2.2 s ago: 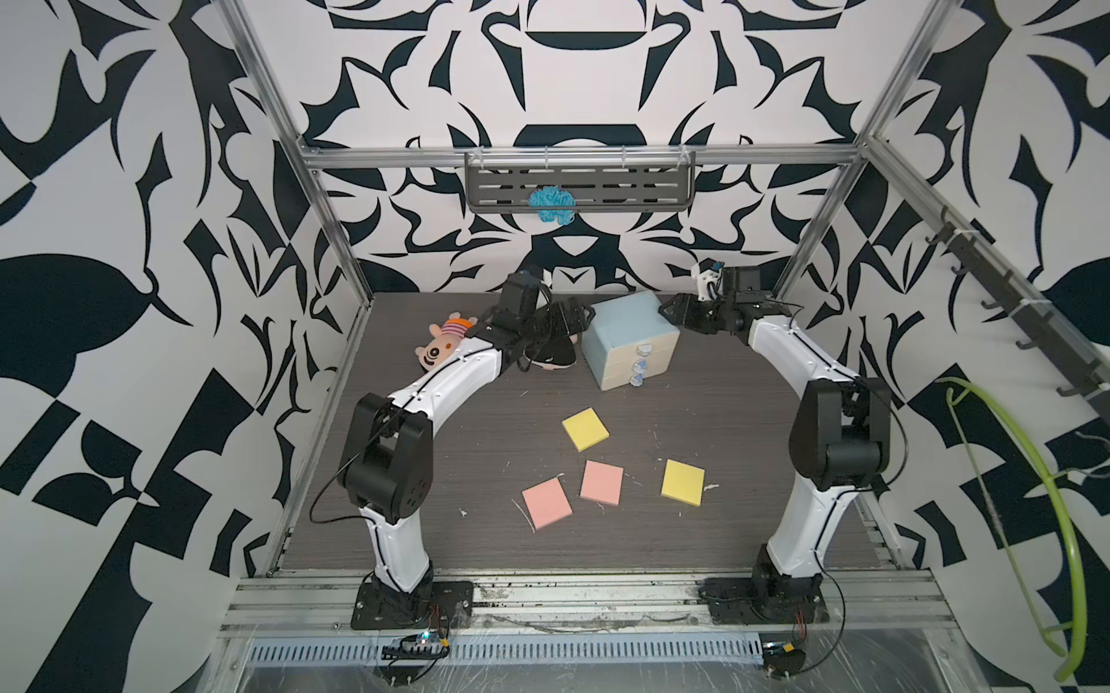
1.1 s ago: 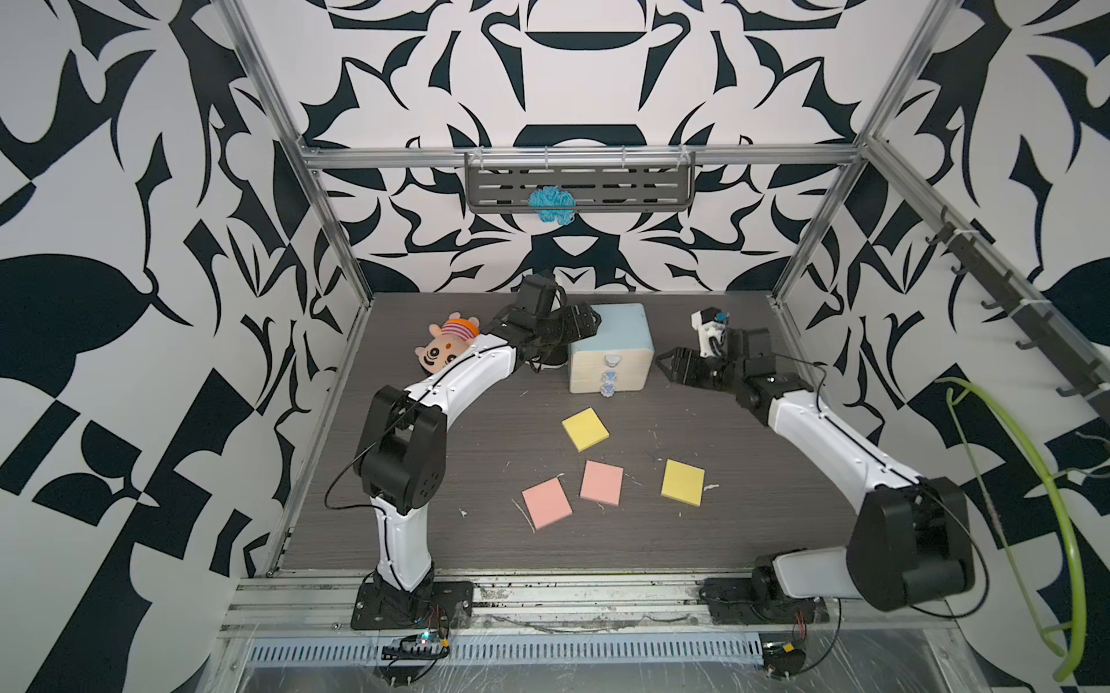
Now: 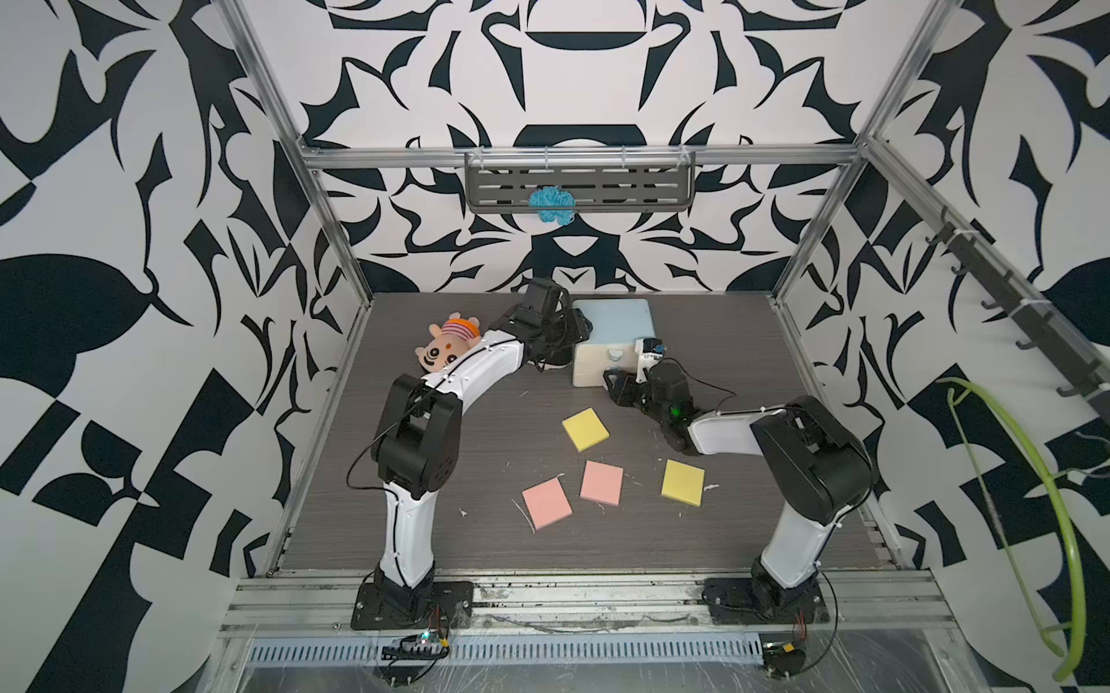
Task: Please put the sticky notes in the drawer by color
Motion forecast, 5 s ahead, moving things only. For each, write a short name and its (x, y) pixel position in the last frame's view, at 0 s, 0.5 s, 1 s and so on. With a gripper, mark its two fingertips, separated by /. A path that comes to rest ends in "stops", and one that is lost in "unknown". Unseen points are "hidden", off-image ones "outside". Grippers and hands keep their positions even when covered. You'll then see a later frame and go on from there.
cream drawer with blue knob: (614, 350) (614, 350) (614, 359) (617, 372) (620, 378) stops
robot's left gripper: (575, 335)/(594, 328) (576, 334)/(594, 327) (576, 334)/(594, 327) (577, 335)/(595, 328) (578, 336)/(597, 328) (577, 345)/(609, 336) (510, 389)/(553, 381) (460, 430)/(500, 409) (460, 433)/(501, 414) stops
robot's right gripper: (603, 374)/(616, 376) (608, 366)/(617, 367) (610, 372)/(619, 373) (616, 398)/(625, 398) (618, 406)/(628, 406) (624, 412)/(653, 407) (602, 466)/(626, 444) (548, 528)/(567, 484) (526, 515)/(562, 483) (530, 516)/(567, 488) (529, 512)/(560, 493)

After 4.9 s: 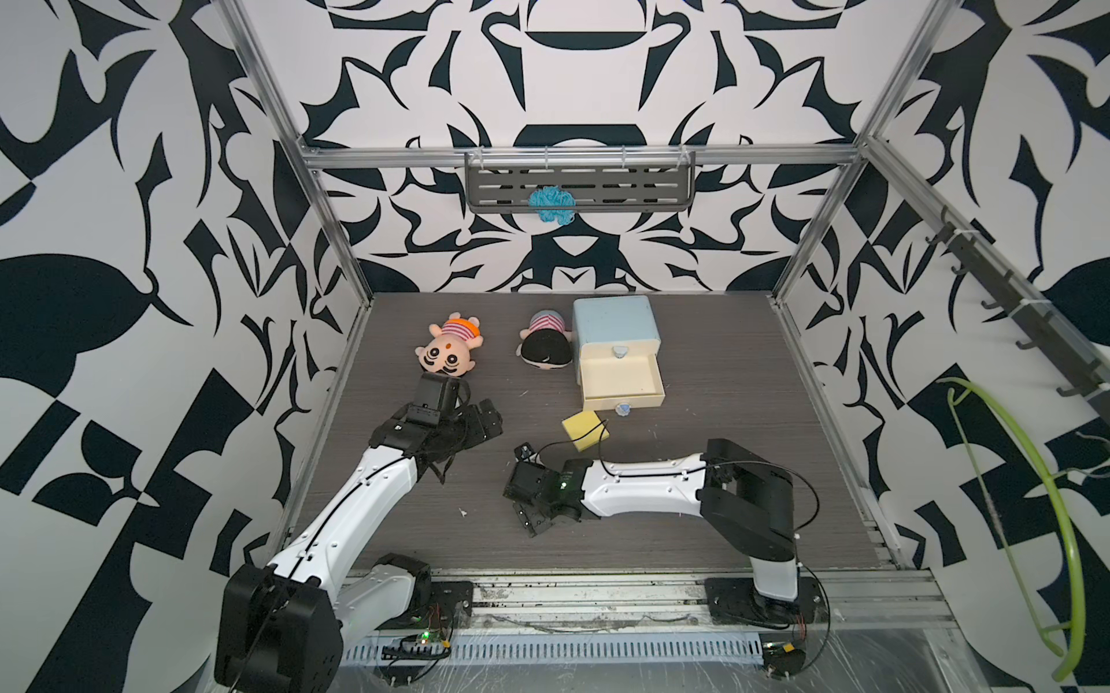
robot's left gripper: (459, 438)/(500, 419) (458, 440)/(499, 422) (466, 436)/(507, 421) (496, 431)/(537, 426) (498, 429)/(539, 425) (498, 430)/(540, 426) (500, 431)/(541, 428) (506, 430)/(547, 429) (508, 422)/(549, 425) (504, 429)/(545, 435) (502, 434)/(543, 441)
robot's right gripper: (529, 513)/(561, 493) (533, 512)/(563, 492) (557, 454)/(590, 440) (586, 391)/(619, 385) (579, 375)/(611, 369) (583, 372)/(615, 366) (581, 373)/(620, 366) (596, 389)/(636, 379) (601, 475)/(638, 455) (582, 479)/(627, 472) (578, 485)/(624, 482)

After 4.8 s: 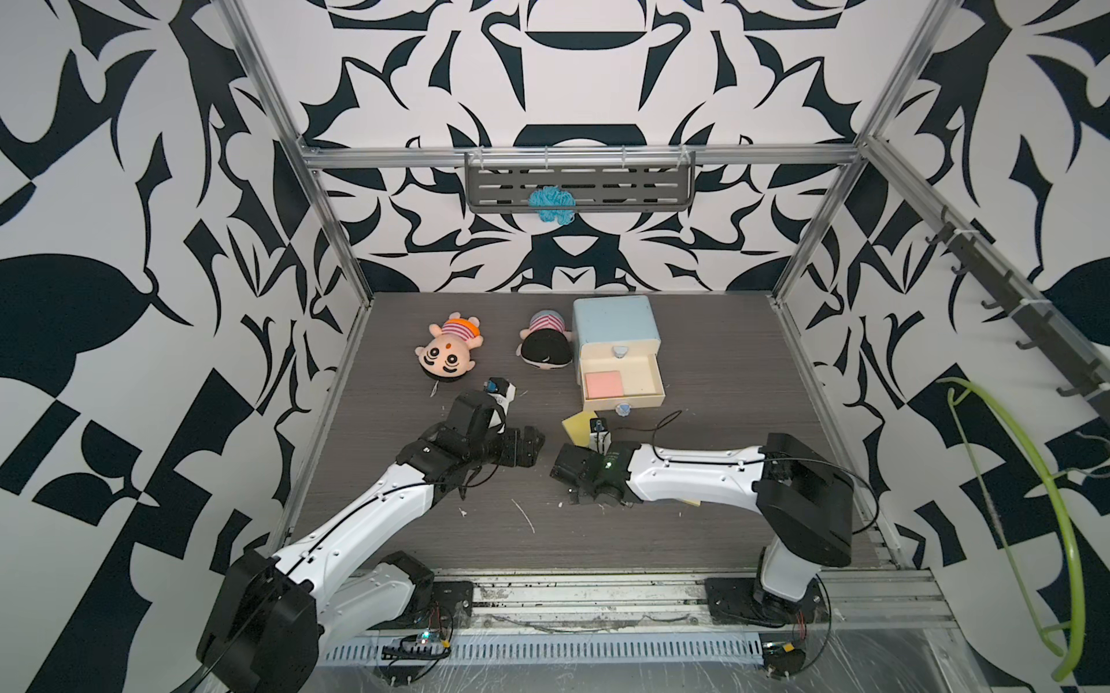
robot's left gripper: (503, 434)/(544, 440) (501, 435)/(543, 442) (502, 438)/(543, 444) (503, 437)/(543, 443) (505, 437)/(546, 443) (510, 436)/(549, 441) (510, 439)/(549, 444) (511, 434)/(551, 439) (526, 408)/(565, 412) (536, 409)/(575, 414) (536, 407)/(575, 413)
robot's right gripper: (580, 482)/(626, 478) (576, 482)/(619, 481) (576, 479)/(613, 479) (577, 479)/(615, 477) (596, 432)/(634, 432) (611, 383)/(648, 379) (611, 371)/(645, 365) (609, 371)/(649, 365) (632, 372)/(663, 370) (625, 355)/(645, 356) (625, 358)/(645, 360)

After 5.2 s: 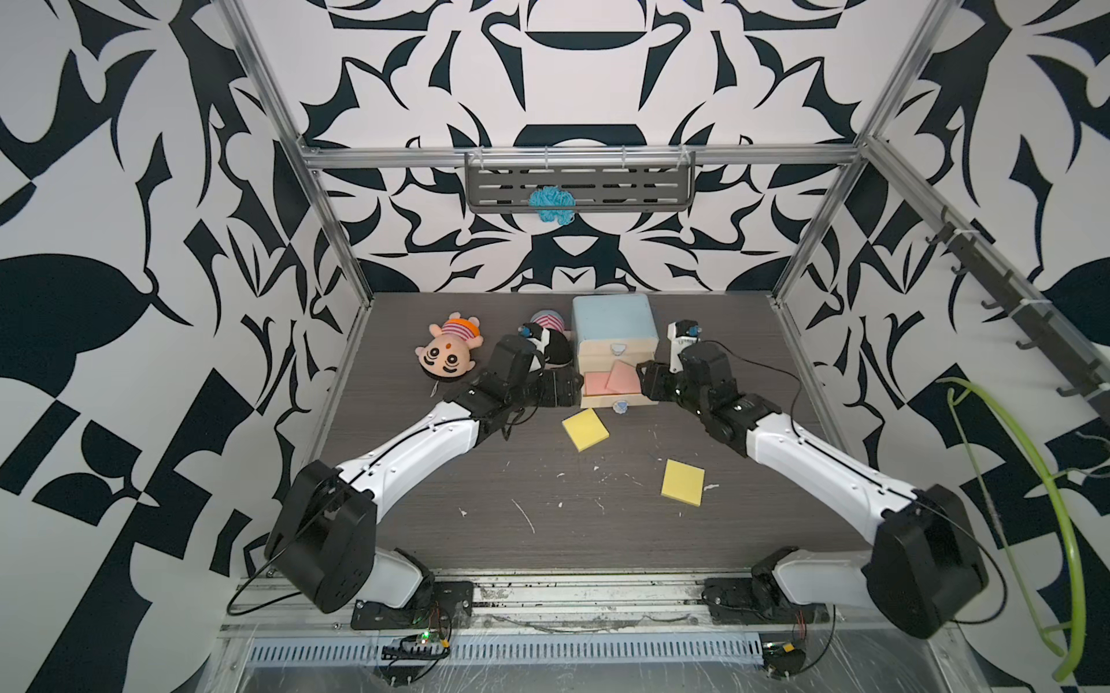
cream drawer with blue knob: (619, 379) (619, 379) (619, 379) (619, 379) (618, 373) (617, 362) (616, 353) (616, 350) stops
pink sticky note pad: (602, 383) (602, 383) (602, 383) (601, 382) (599, 375) (598, 362) (597, 357) hidden hidden hidden hidden
pink sticky note pad: (624, 378) (626, 378) (626, 378) (625, 377) (624, 370) (621, 360) (619, 355) hidden hidden hidden hidden
robot's left gripper: (543, 379)/(583, 380) (567, 319)/(605, 309) (574, 329)/(601, 321) stops
robot's right gripper: (638, 368)/(661, 370) (642, 446)/(664, 447) (626, 447)/(647, 448) (619, 416)/(633, 416) (613, 398)/(626, 397) (610, 385)/(621, 384) (607, 368)/(619, 366) (608, 365)/(630, 363) (606, 380)/(625, 381) (611, 377)/(620, 378) (614, 386)/(623, 387)

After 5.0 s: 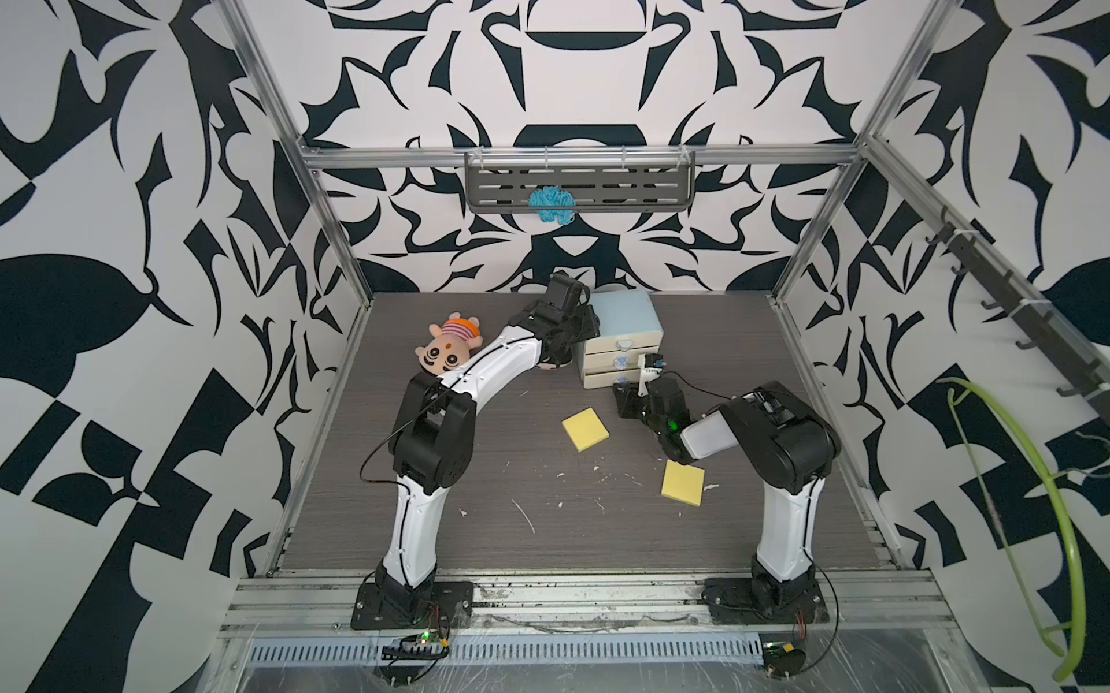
cream drawer with blue knob: (621, 369) (623, 383) (625, 388) stops
yellow sticky note pad: (585, 430) (585, 430) (585, 430) (585, 430) (584, 430) (583, 431) (580, 429) (576, 438) (576, 425) (607, 394) (613, 389)
robot's left gripper: (581, 329)/(600, 323) (581, 329)/(600, 323) (581, 329)/(600, 323) (580, 334)/(605, 328) (542, 353)/(582, 347) (496, 389)/(538, 380) stops
robot's right gripper: (614, 386)/(623, 387) (621, 406)/(630, 407) (622, 414)/(634, 414) (618, 417)/(648, 415) (586, 453)/(622, 435) (572, 450)/(608, 428) (571, 445)/(600, 430) (569, 454)/(596, 438) (567, 445)/(595, 429) (604, 405)/(634, 394) (604, 404)/(633, 394)

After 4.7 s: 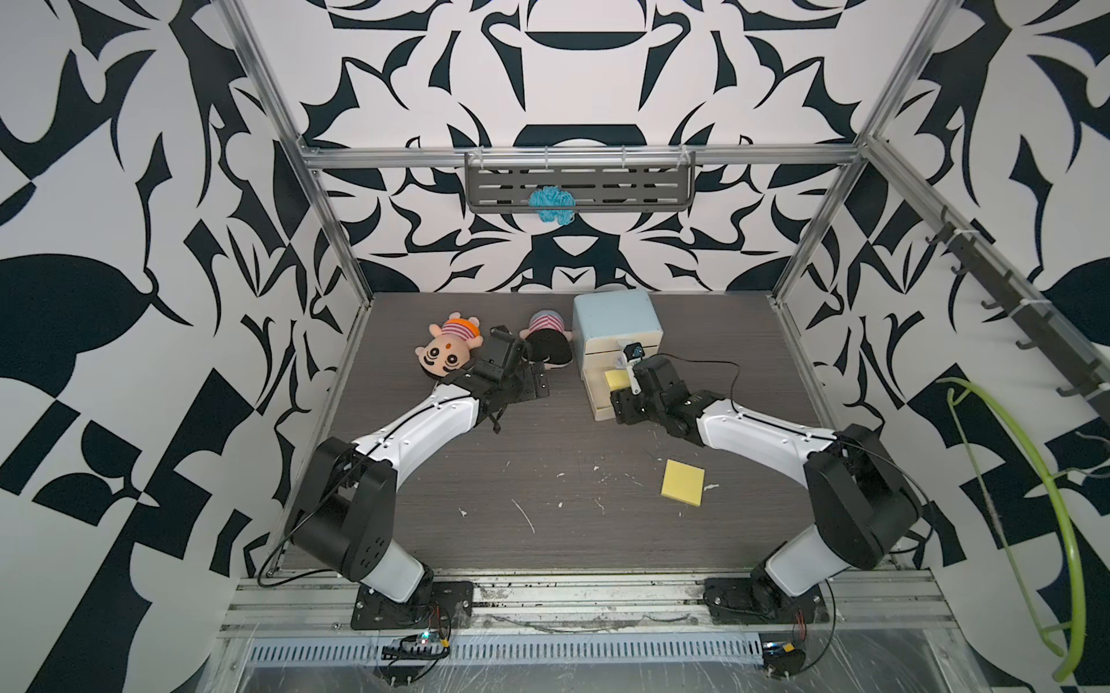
robot's left gripper: (501, 386)/(544, 379) (504, 386)/(545, 379) (506, 385)/(548, 378) (509, 386)/(550, 378) (509, 386)/(550, 378) (509, 386)/(550, 378) (542, 391)/(583, 399) (574, 417)/(599, 453) (583, 427)/(599, 472) stops
robot's right gripper: (611, 400)/(641, 391) (599, 404)/(632, 392) (602, 392)/(639, 380) (623, 411)/(637, 407) (621, 404)/(626, 403) (618, 400)/(629, 397) (672, 454)/(715, 456) (663, 478)/(708, 483) (653, 478)/(698, 483) (648, 479)/(694, 484) (644, 475)/(685, 483)

